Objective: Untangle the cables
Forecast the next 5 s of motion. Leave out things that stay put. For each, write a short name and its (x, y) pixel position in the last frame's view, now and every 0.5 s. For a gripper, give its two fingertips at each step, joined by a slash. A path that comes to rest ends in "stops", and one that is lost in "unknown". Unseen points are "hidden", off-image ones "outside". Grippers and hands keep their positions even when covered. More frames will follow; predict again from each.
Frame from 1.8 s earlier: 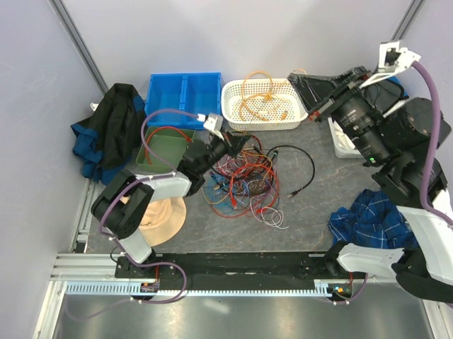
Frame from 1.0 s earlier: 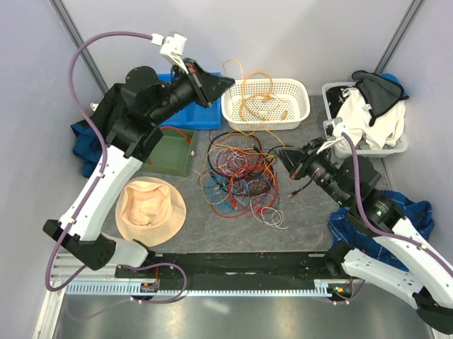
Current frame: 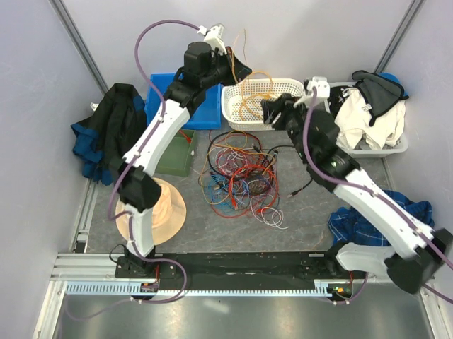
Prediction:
thin yellow wire: (241, 73) (253, 106) (256, 108) stops
robot's left gripper: (250, 71)/(250, 71) (235, 86)/(237, 85) (227, 83)/(246, 77) (214, 141)/(234, 135) (198, 177)/(217, 168) (190, 191)/(209, 182) (189, 192)/(209, 183) (187, 194)/(206, 185) (186, 198)/(204, 189) (186, 200)/(204, 191) (185, 203)/(203, 194)
robot's right gripper: (266, 100)/(279, 101) (264, 74)/(281, 80) (268, 87)/(287, 94) (247, 141)/(263, 141) (230, 145)/(244, 143) (222, 146)/(235, 141) (230, 141)/(230, 141) (227, 137)/(234, 135) (227, 184)/(235, 179) (234, 189)/(243, 186) (235, 186)/(242, 184)

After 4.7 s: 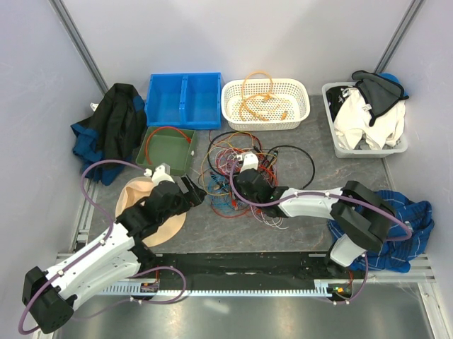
long yellow cable: (233, 160) (233, 160) (233, 160) (245, 161) (247, 160) (249, 159) (252, 154) (254, 148) (234, 151) (236, 146) (238, 148)
robot's left gripper: (186, 201)/(204, 192) (185, 203)/(203, 194) (184, 203)/(202, 193) (190, 182)/(207, 173) (226, 167)/(241, 171) (245, 174)/(257, 185) (259, 161)/(259, 161) (254, 114)/(254, 114) (257, 128)/(257, 128) (263, 120)/(263, 120) (265, 123)/(265, 123)
robot's right gripper: (232, 187)/(240, 185) (235, 184)/(242, 183) (241, 181)/(241, 181) (274, 146)/(274, 146) (279, 142)/(279, 142) (282, 142)/(282, 142) (296, 143)/(296, 143) (283, 178)/(298, 174) (285, 169)/(303, 163) (251, 183)/(264, 174) (226, 183)/(239, 175)

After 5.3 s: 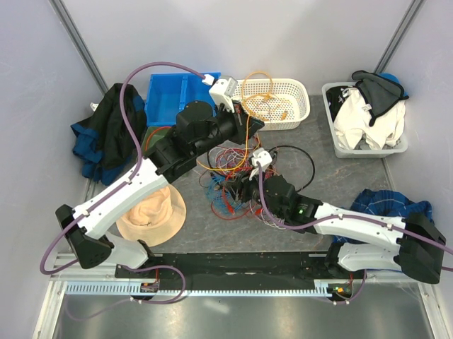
long yellow cable: (236, 149) (269, 153) (281, 162) (290, 107) (278, 88) (266, 93) (255, 103) (254, 107) stops
red ethernet cable: (248, 185) (248, 185) (248, 185) (248, 185) (248, 185) (248, 185) (248, 185) (248, 185) (248, 185) (248, 185) (242, 170)
robot's left gripper: (263, 123)/(263, 123) (227, 137)/(251, 140) (213, 164)/(236, 165) (213, 194)/(234, 192) (210, 200)/(229, 197) (212, 201)/(230, 199) (211, 204)/(229, 201) (208, 197)/(225, 193) (199, 188)/(217, 182) stops
robot's right gripper: (225, 181)/(232, 178) (248, 158)/(248, 158) (273, 123)/(273, 123) (295, 22)/(295, 22) (290, 12)/(290, 12) (280, 19)/(280, 19) (251, 59)/(272, 64) (257, 114)/(279, 118) (264, 174)/(275, 174) (266, 178)/(271, 178) (265, 165)/(265, 165)

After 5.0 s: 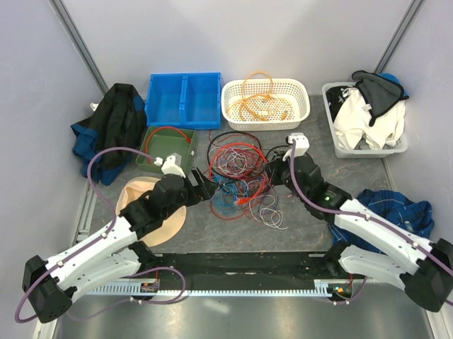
red ethernet cable: (241, 169) (247, 181) (249, 189) (246, 186) (248, 186) (238, 175) (214, 148) (216, 134) (215, 127) (212, 129) (206, 139)
thin pink wire: (234, 162) (234, 162) (234, 162) (234, 162) (234, 162) (234, 162) (234, 162) (234, 162) (234, 162) (235, 161) (265, 145)
robot's left gripper: (198, 190)/(216, 184) (209, 174)/(225, 170) (232, 176)/(247, 174) (238, 167)/(253, 166) (246, 175)/(257, 167) (254, 156)/(254, 156) (225, 121)/(225, 121) (235, 117)/(235, 117) (235, 109)/(235, 109) (233, 112)/(233, 112) (223, 118)/(223, 118)
robot's right gripper: (266, 165)/(266, 165) (273, 176)/(273, 176) (270, 185)/(270, 185) (267, 186)/(267, 186) (267, 185)/(267, 185) (265, 188)/(270, 186) (267, 187)/(284, 182) (252, 190)/(266, 182) (226, 191)/(240, 181) (231, 167)/(231, 167) (295, 117)/(295, 117)

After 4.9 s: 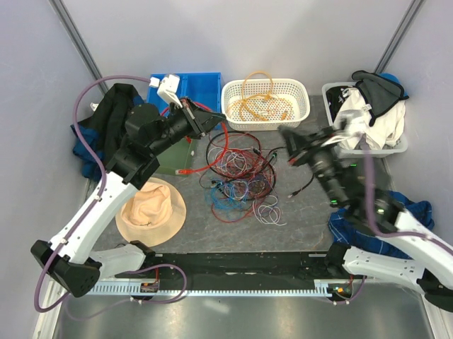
red ethernet cable: (206, 136) (207, 151) (217, 167) (219, 171) stops
thin pink wire: (256, 152) (302, 118) (292, 102) (268, 112) (258, 125) (252, 136) (239, 136) (197, 117) (171, 97) (141, 71) (157, 78)
robot's left gripper: (224, 115)/(224, 115) (221, 127)/(221, 127) (215, 155)/(233, 151) (208, 121)/(222, 130) (232, 125)/(237, 148) (266, 148)/(263, 171) (269, 154)/(269, 154) (199, 96)/(199, 96) (167, 78)/(167, 78) (130, 16)/(130, 16) (140, 28)/(140, 28)
robot's right gripper: (282, 125)/(282, 125) (323, 86)/(323, 86) (307, 63)/(307, 63) (285, 90)/(285, 90) (268, 106)/(268, 106) (262, 110)/(262, 110) (264, 122)/(276, 119) (274, 146)/(300, 141) (266, 167)/(289, 161) (266, 173)/(289, 167) (267, 180)/(290, 174)

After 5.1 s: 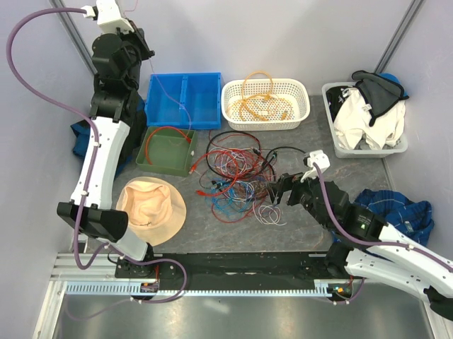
thin pink wire: (163, 81) (149, 95) (155, 121) (156, 126) (157, 133) (157, 133) (158, 134) (158, 134) (157, 134) (157, 135) (160, 139)
robot's left gripper: (140, 29)/(140, 29) (143, 58)/(143, 58) (159, 108)/(159, 108) (161, 126)/(163, 125) (153, 146)/(174, 138) (145, 132)/(166, 122) (136, 121)/(150, 114) (144, 125)/(151, 122) (145, 128)/(145, 128) (147, 132)/(147, 132) (158, 159)/(176, 148)
robot's right gripper: (267, 182)/(290, 176) (268, 188)/(290, 182) (266, 191)/(289, 185) (266, 191)/(287, 186) (264, 192)/(286, 186) (264, 192)/(286, 187) (263, 192)/(286, 187) (259, 191)/(281, 186) stops

